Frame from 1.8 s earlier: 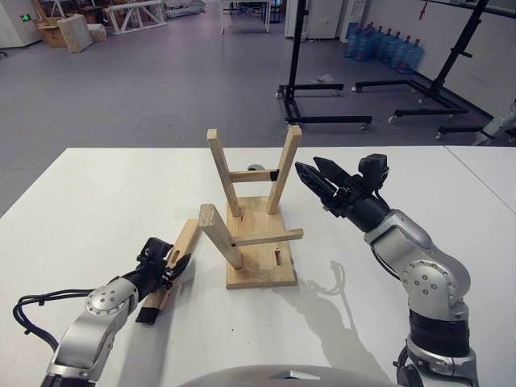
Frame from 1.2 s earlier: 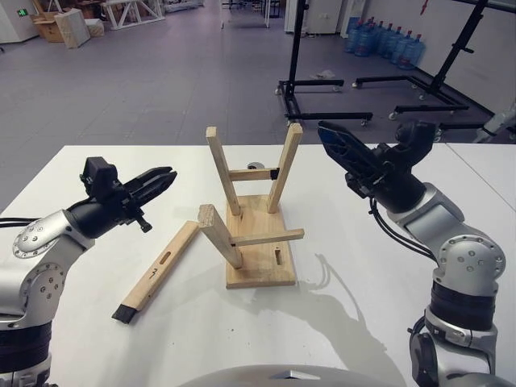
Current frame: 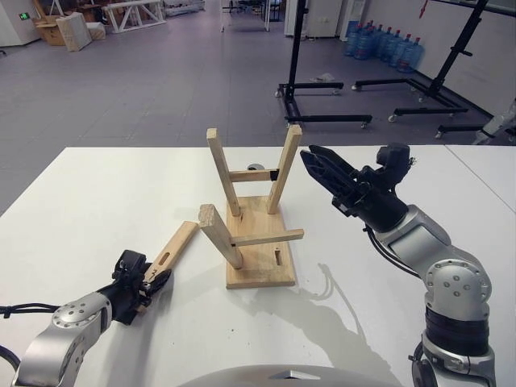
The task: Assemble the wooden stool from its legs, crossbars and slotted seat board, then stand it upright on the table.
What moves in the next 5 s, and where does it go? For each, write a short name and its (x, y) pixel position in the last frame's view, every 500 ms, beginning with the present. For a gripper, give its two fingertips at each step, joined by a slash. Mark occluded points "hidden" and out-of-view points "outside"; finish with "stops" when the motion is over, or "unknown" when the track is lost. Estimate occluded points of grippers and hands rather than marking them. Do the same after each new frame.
wooden leg with taped end: (157, 272) (195, 181) (242, 125) (258, 128) (277, 114) (291, 146) (303, 191) (315, 235) (309, 236) (302, 236) (293, 236)
wooden stool: (254, 214) (254, 214) (254, 214) (255, 215) (253, 215) (252, 216) (251, 219) (249, 221) (247, 219) (244, 218) (240, 218)
left gripper: (154, 264)/(172, 270) (179, 190)/(197, 204) (214, 144)/(230, 166) (228, 146)/(241, 170) (202, 98)/(209, 112) (174, 101)/(179, 110) (147, 120)/(153, 127) (121, 139)/(126, 143) (133, 144)/(139, 149) (146, 150)/(152, 156) (163, 153)/(170, 160)
right gripper: (309, 146)/(301, 151) (298, 123)/(298, 132) (267, 122)/(257, 138) (242, 108)/(242, 124) (262, 84)/(264, 97) (278, 119)/(279, 134) (291, 168)/(291, 186) (304, 218)/(303, 239) (296, 220)/(296, 242) (286, 222)/(288, 245) (278, 223)/(280, 246)

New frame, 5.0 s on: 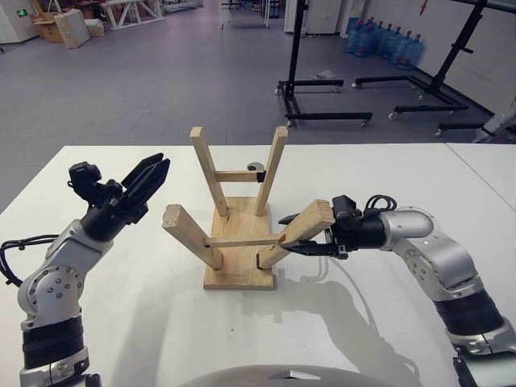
wooden leg with taped end: (293, 236) (289, 237) (281, 233) (272, 229) (267, 227) (267, 227) (268, 227) (282, 199) (285, 188) (279, 184) (278, 182)
wooden stool: (240, 218) (239, 220) (230, 221) (222, 222) (217, 223) (217, 223) (217, 223) (227, 204) (229, 201) (225, 201) (224, 199)
left gripper: (163, 153)/(170, 160) (192, 162)/(202, 172) (199, 165)/(210, 176) (206, 169)/(218, 180) (203, 187)/(216, 200) (186, 226)/(199, 244) (169, 266)/(183, 287) (214, 259)/(227, 280) (226, 256)/(239, 277) (227, 257)/(241, 277) (219, 230)/(234, 254)
right gripper: (278, 223)/(280, 246) (273, 223)/(276, 248) (270, 222)/(270, 250) (267, 221)/(264, 253) (275, 197)/(266, 231) (301, 137)/(281, 173) (327, 77)/(295, 114) (318, 92)/(281, 139) (285, 125)/(264, 161) (266, 158)/(256, 187) (358, 79)/(322, 102)

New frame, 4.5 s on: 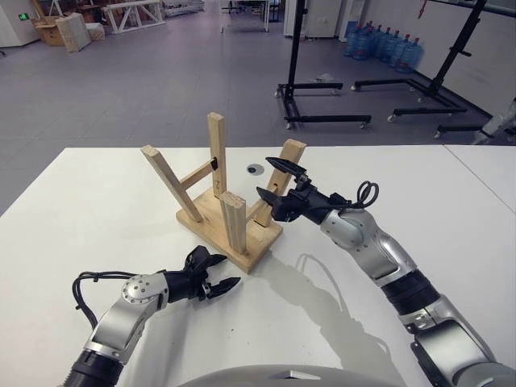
wooden leg with taped end: (279, 184) (278, 182) (278, 180) (273, 179) (273, 180) (275, 181) (277, 181) (282, 167) (281, 157) stops
wooden stool: (225, 201) (224, 199) (223, 199) (219, 196) (220, 197) (222, 197) (223, 198) (236, 192) (243, 187) (243, 186) (248, 186)
left gripper: (227, 257)/(241, 277) (219, 230)/(234, 254) (223, 206)/(243, 233) (237, 185)/(257, 210) (240, 187)/(263, 208) (241, 195)/(267, 213) (241, 202)/(271, 217) (277, 191)/(305, 203) (284, 161)/(307, 174) (195, 205)/(212, 223) (189, 203)/(200, 221)
right gripper: (266, 158)/(256, 187) (358, 79)/(322, 102) (336, 100)/(308, 120) (293, 118)/(274, 140) (297, 123)/(277, 146) (311, 127)/(288, 149) (325, 131)/(300, 153) (353, 107)/(320, 123) (376, 85)/(338, 101) (391, 78)/(351, 96) (348, 148)/(325, 169)

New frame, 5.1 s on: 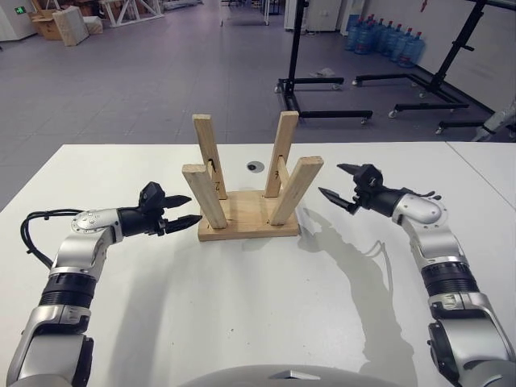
wooden leg with taped end: (280, 155) (278, 155) (276, 155) (274, 157) (277, 203) (280, 251) (280, 262) stops
wooden stool: (249, 185) (249, 186) (249, 187) (245, 189) (244, 236) (245, 280) (244, 272) (241, 264) stops
left gripper: (192, 198)/(202, 217) (200, 201)/(209, 219) (208, 204)/(215, 222) (208, 205)/(216, 217) (213, 239)/(221, 249) (219, 272)/(225, 280) (217, 272)/(223, 276) (206, 248)/(212, 250) (193, 255)/(196, 275) (180, 272)/(180, 314) (182, 282)/(183, 333)
right gripper: (337, 165)/(318, 188) (316, 177)/(303, 197) (295, 188)/(287, 207) (286, 197)/(279, 211) (292, 226)/(286, 235) (299, 251)/(293, 257) (294, 243)/(289, 246) (302, 224)/(296, 226) (308, 238)/(305, 256) (314, 262)/(315, 300) (307, 272)/(308, 318)

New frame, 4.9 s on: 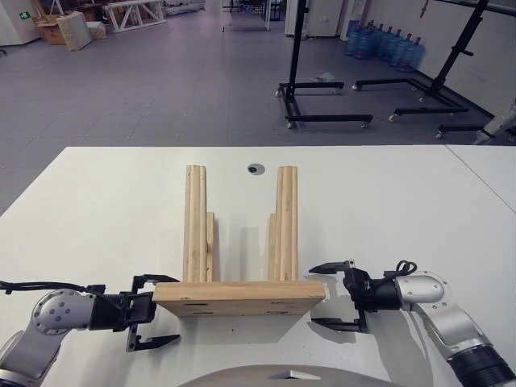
wooden leg with taped end: (277, 263) (281, 259) (281, 258) (301, 263) (324, 290) (327, 299) (322, 296) (309, 261) (287, 200) (280, 189) (280, 189)
wooden stool: (240, 262) (248, 259) (250, 257) (264, 248) (274, 251) (273, 248) (270, 242) (258, 222) (248, 166) (243, 156) (243, 156)
left gripper: (181, 281)/(181, 336) (190, 285)/(194, 318) (194, 294)/(198, 311) (192, 279)/(199, 296) (183, 263)/(192, 282) (173, 255)/(177, 271) (180, 279)/(174, 298) (218, 275)/(215, 295) (218, 218)/(229, 227) (175, 151)/(210, 163) (164, 136)/(206, 145)
right gripper: (309, 271)/(310, 319) (299, 278)/(299, 311) (299, 288)/(297, 306) (335, 282)/(331, 299) (364, 273)/(362, 286) (371, 265)/(377, 264) (348, 284)/(368, 285) (287, 271)/(293, 291) (267, 220)/(263, 234) (338, 127)/(295, 142) (338, 125)/(295, 136)

